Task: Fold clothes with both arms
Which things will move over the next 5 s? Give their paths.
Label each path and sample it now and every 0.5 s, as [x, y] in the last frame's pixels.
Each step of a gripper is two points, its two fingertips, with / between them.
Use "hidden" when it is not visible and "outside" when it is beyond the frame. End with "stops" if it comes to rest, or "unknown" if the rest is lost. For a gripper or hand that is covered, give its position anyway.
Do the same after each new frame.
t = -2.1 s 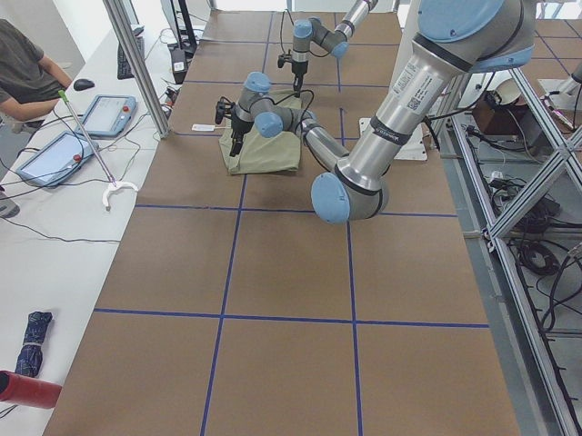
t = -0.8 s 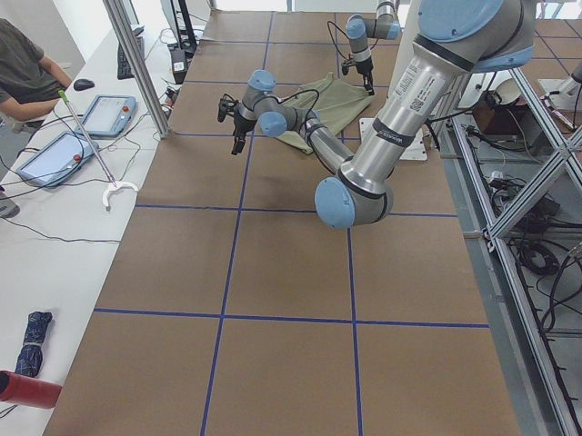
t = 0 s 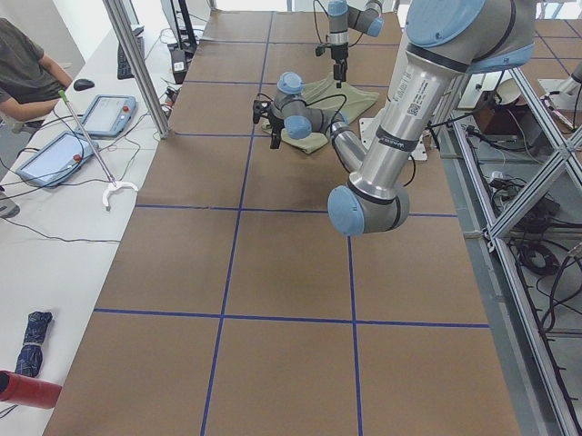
olive green shirt: [319, 110] [319, 110] [318, 110] [318, 110] [318, 110] [313, 113] [303, 119] [292, 124] [273, 131] [265, 131] [261, 132]
robot's left gripper: [271, 148]/[272, 130] [295, 153]/[293, 133] [309, 156]/[306, 138] [310, 154]/[307, 141] [309, 154]/[307, 145] [307, 150]/[307, 149] [284, 153]/[284, 152] [248, 157]/[248, 156] [221, 146]/[221, 145] [205, 139]/[205, 138] [199, 142]/[199, 139]
robot's right gripper: [340, 89]/[344, 83] [322, 79]/[328, 76] [320, 78]/[326, 75] [320, 78]/[326, 75] [319, 77]/[325, 75] stops

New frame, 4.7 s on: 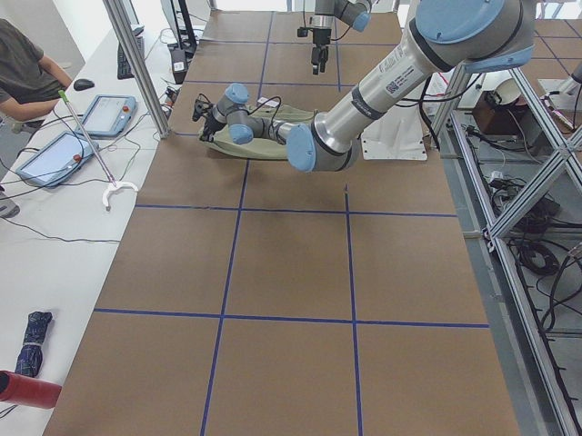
robot's left gripper: [202, 140]/[203, 138] [196, 144]/[198, 135] [187, 148]/[192, 131] [210, 150]/[215, 132] [238, 140]/[243, 121] [245, 142]/[250, 123] stops
robot's right gripper: [316, 76]/[322, 73] [315, 77]/[321, 74] [312, 81]/[317, 77] [308, 95]/[308, 86] [306, 110]/[302, 99] [310, 118]/[304, 106] [311, 118]/[303, 109] [312, 118]/[305, 111] [313, 119]/[309, 114] stops

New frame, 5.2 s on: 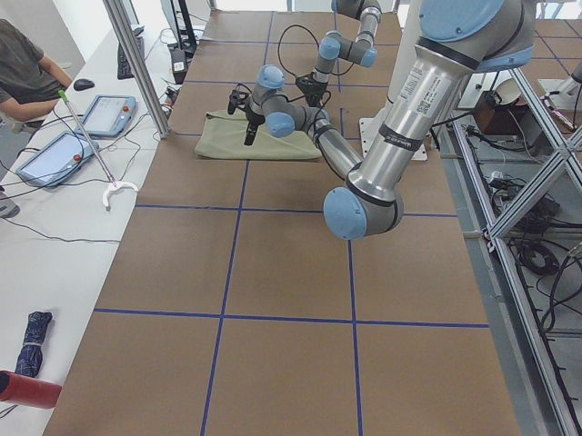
robot's right gripper: [309, 115]/[309, 114] [310, 111]/[309, 110] [314, 107]/[314, 107] [311, 105]/[309, 101] [293, 98]/[290, 87] [268, 107]/[267, 94] [252, 112]/[251, 98] [253, 116]/[251, 103] stops

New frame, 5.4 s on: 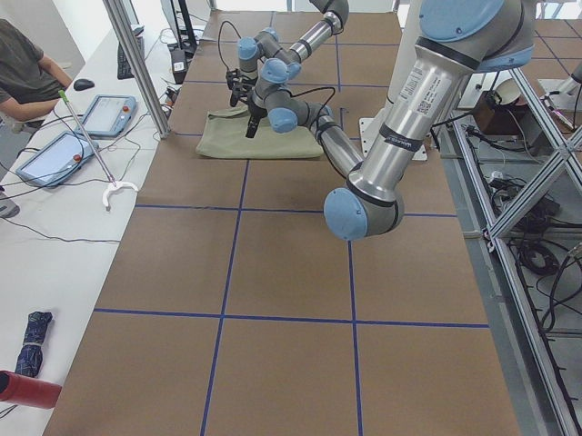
robot's left gripper: [248, 137]/[253, 118] [248, 137]/[253, 118] [248, 139]/[253, 120] [247, 140]/[252, 121] [247, 140]/[252, 121] [248, 140]/[253, 121] [248, 141]/[253, 122] [259, 138]/[262, 117] [289, 138]/[285, 119] [318, 144]/[309, 128] [326, 152]/[316, 137]
robot's right gripper: [253, 111]/[251, 98] [252, 107]/[249, 93] [245, 104]/[243, 91] [234, 110]/[232, 96] [231, 113]/[229, 99] [228, 111]/[226, 96] [220, 102]/[220, 88] [231, 94]/[230, 81] [261, 80]/[261, 70] [280, 73]/[281, 64] [284, 75]/[285, 66]

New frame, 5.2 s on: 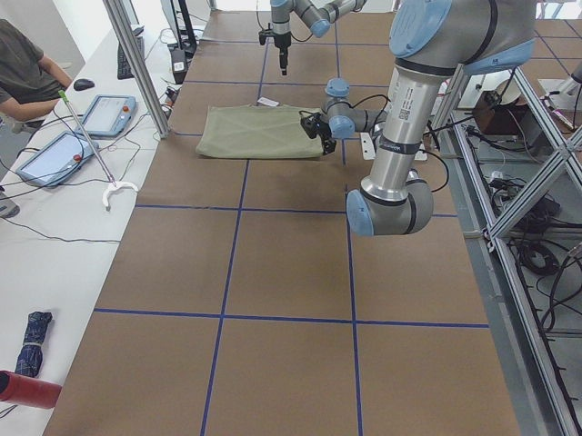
robot's left gripper: [324, 155]/[314, 139] [322, 157]/[313, 143] [320, 156]/[313, 146] [319, 156]/[314, 147] [320, 156]/[314, 148] [318, 155]/[315, 150] [318, 149]/[317, 148] [319, 145]/[318, 144] stops
robot's right gripper: [285, 76]/[286, 67] [285, 76]/[286, 67] [285, 76]/[286, 67] [285, 76]/[286, 67] [285, 76]/[286, 67] [285, 76]/[286, 67] [285, 76]/[287, 67] [294, 85]/[300, 76] [303, 96]/[312, 89] [311, 108]/[320, 99] [312, 115]/[321, 106]

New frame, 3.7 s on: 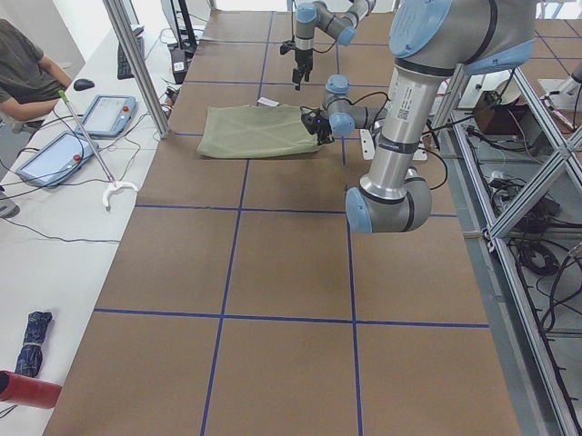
robot's right gripper: [298, 90]/[306, 82] [308, 101]/[317, 93] [311, 112]/[320, 103] [314, 116]/[323, 107] [315, 118]/[324, 109] [314, 121]/[323, 111] [313, 120]/[322, 111] [313, 120]/[322, 110] [314, 120]/[322, 112] [316, 117]/[319, 114] [316, 115]/[316, 114]

